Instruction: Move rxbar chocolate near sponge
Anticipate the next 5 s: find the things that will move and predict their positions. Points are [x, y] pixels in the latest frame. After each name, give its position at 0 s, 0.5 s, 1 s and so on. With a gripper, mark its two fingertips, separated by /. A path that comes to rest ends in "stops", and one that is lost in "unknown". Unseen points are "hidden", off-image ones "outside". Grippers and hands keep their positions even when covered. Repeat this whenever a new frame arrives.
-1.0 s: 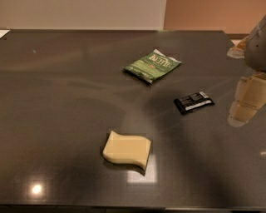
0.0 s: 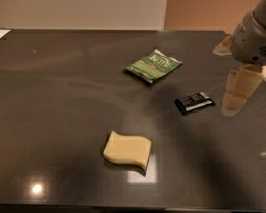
black rxbar chocolate bar: [194, 103] [194, 103] [194, 103] [194, 103] [194, 103] [194, 103] [194, 103] [194, 103] [194, 104] [194, 107] [194, 110]
robot gripper: [214, 52]/[228, 114] [201, 54]/[218, 107] [192, 60]/[212, 108] [187, 70]/[210, 116] [186, 75]/[209, 120] [186, 78]/[210, 122] [186, 81]/[210, 124] [187, 87]/[209, 124] [188, 96]/[201, 119] [188, 98]/[199, 116] [189, 101]/[197, 114]

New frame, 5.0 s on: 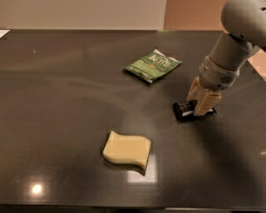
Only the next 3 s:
black rxbar chocolate bar: [194, 110] [184, 113] [171, 118] [160, 119] [149, 120] [144, 123] [144, 126]
robot gripper: [189, 101]/[197, 114] [178, 104]/[188, 118] [165, 109]/[175, 124] [153, 110]/[164, 125] [142, 110]/[154, 126] [136, 108]/[151, 129] [130, 97]/[156, 135]

